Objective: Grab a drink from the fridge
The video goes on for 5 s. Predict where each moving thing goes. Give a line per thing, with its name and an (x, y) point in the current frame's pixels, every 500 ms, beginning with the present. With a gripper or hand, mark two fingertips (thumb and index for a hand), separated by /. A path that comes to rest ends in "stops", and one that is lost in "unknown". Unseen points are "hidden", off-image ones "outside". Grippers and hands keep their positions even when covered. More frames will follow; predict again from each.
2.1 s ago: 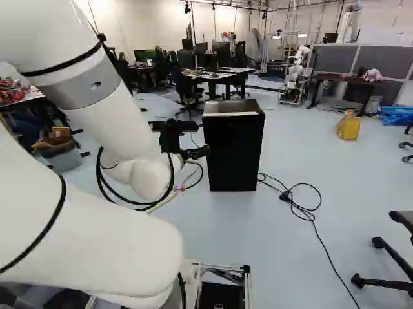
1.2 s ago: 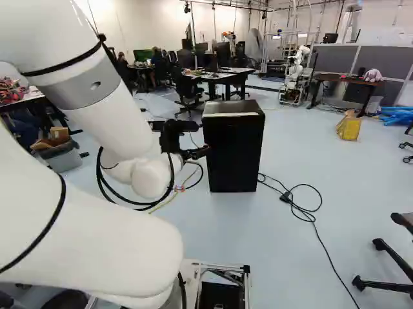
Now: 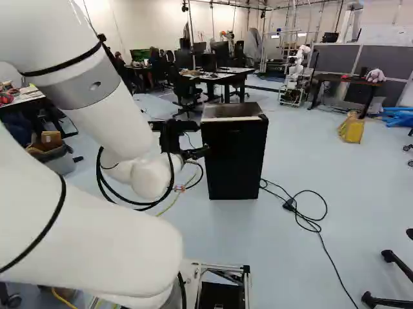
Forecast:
black mini fridge door: (234, 160) (236, 163) (237, 166) (239, 169) (239, 173) (239, 177) (239, 178) (238, 178) (239, 179) (243, 180) (246, 181)

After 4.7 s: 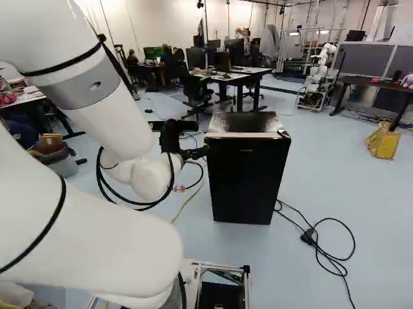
robot gripper: (208, 147)/(176, 139) (208, 147)/(176, 139) (209, 147)/(177, 139) (210, 147)/(178, 139) (211, 147)/(179, 138) (211, 148)/(180, 138) (210, 148)/(180, 138) (205, 147)/(177, 137) (202, 148)/(175, 138) (199, 150)/(174, 139) (197, 150)/(174, 140)

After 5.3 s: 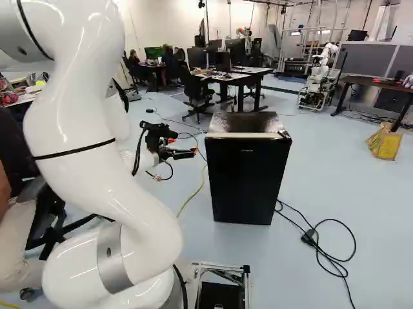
robot gripper: (196, 150)/(175, 140) (198, 151)/(180, 139) (201, 152)/(185, 140) (203, 154)/(190, 140) (204, 154)/(191, 140) (206, 154)/(194, 139) (209, 153)/(197, 139) (212, 153)/(200, 138) (214, 153)/(202, 139) stops

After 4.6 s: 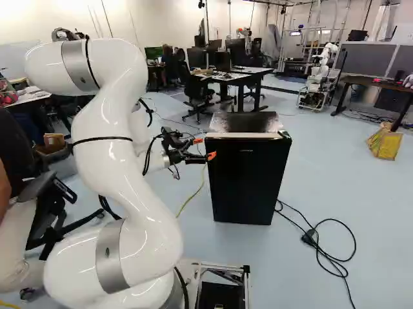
black mini fridge door: (246, 182) (246, 182) (246, 182) (246, 183) (246, 186) (248, 190) (250, 194) (252, 197) (254, 200) (259, 204) (267, 209)
robot gripper: (216, 153)/(203, 140) (217, 153)/(204, 139) (218, 153)/(206, 139) (221, 155)/(209, 141) (226, 158)/(213, 143) (229, 164)/(215, 149) (233, 171)/(219, 156) (239, 180)/(224, 164) (246, 189)/(230, 172) (258, 203)/(245, 180) (271, 218)/(262, 188)

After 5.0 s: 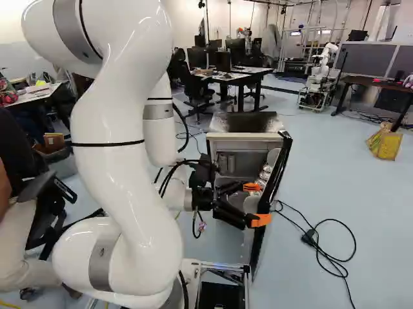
black mini fridge door: (267, 209) (277, 211) (288, 214) (298, 215) (305, 215) stops
robot gripper: (271, 218)/(262, 188) (284, 224)/(281, 191) (297, 231)/(301, 193) (311, 232)/(319, 194) (316, 233)/(325, 195) (311, 233)/(311, 194) (300, 223)/(290, 188) (283, 204)/(266, 177) (271, 190)/(252, 169) (267, 184)/(249, 166) (269, 185)/(255, 165)

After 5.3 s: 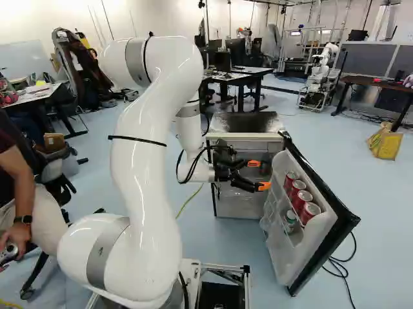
robot gripper: (271, 185)/(261, 164) (271, 187)/(262, 164) (271, 187)/(262, 164) (272, 185)/(262, 164) (272, 184)/(264, 166) (273, 183)/(265, 167) (273, 182)/(266, 167) (273, 182)/(267, 168) (273, 183)/(267, 169) (277, 183)/(272, 169) (284, 185)/(278, 170)
human hand: (1, 249)/(18, 259) (2, 250)/(22, 258) (11, 249)/(25, 257) (14, 247)/(27, 256) (14, 247)/(27, 256) (14, 247)/(28, 256) (7, 250)/(27, 256) (4, 252)/(26, 257) stops

